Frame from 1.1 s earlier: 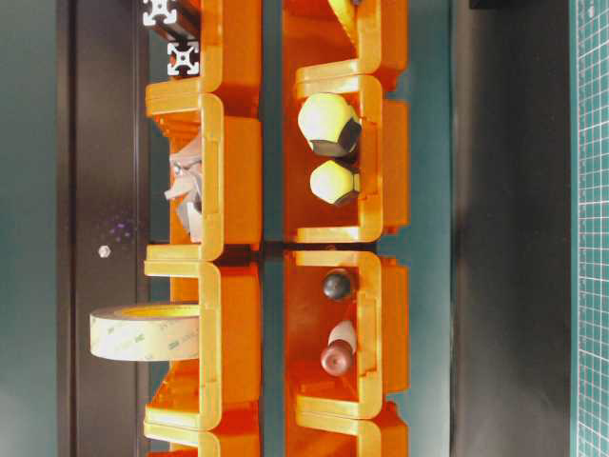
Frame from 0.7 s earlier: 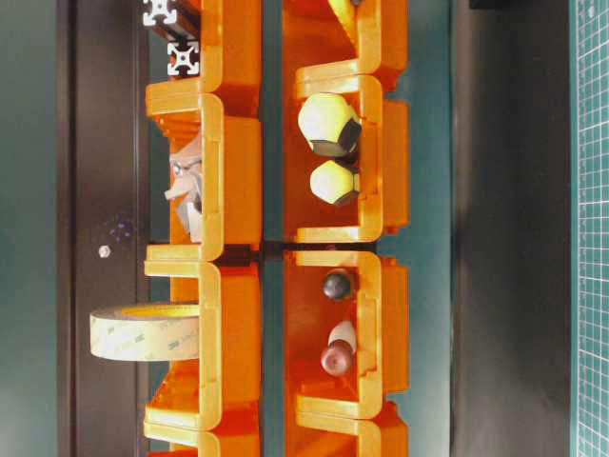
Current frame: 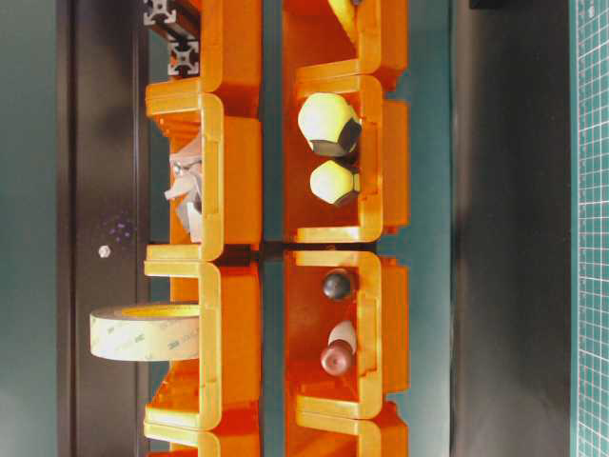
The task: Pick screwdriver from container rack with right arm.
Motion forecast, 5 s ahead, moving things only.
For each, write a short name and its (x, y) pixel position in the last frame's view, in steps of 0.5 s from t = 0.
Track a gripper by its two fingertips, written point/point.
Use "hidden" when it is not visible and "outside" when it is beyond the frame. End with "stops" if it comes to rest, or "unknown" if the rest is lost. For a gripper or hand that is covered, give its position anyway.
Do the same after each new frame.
large yellow and black screwdriver: (331, 127) (331, 127) (331, 127) (331, 127) (331, 127) (328, 128) (322, 122) (301, 80) (275, 35) (343, 33) (498, 69)
black robot gripper: outside (166, 45)/(273, 0) (226, 17)/(333, 0) (211, 60)/(326, 41) (270, 136)/(375, 124) (288, 144)/(362, 136) (290, 139)/(355, 133) (265, 86)/(333, 77) (226, 38)/(301, 23) outside outside

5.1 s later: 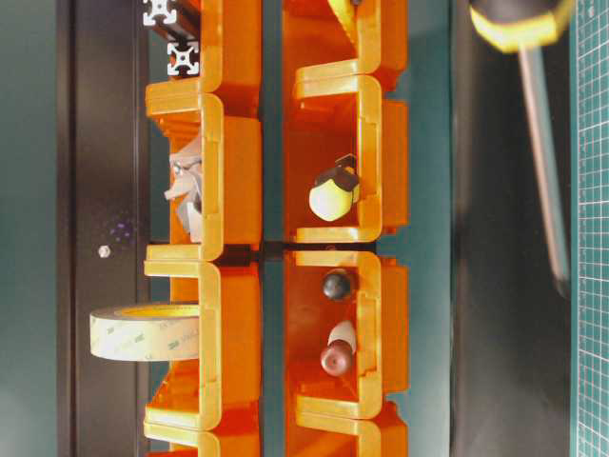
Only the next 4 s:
large yellow and black screwdriver: (531, 76) (546, 117) (562, 158) (571, 183) hidden hidden hidden hidden hidden
black robot gripper: outside outside outside (547, 216)/(607, 170) (581, 219)/(607, 155) (607, 221)/(607, 143) outside outside outside

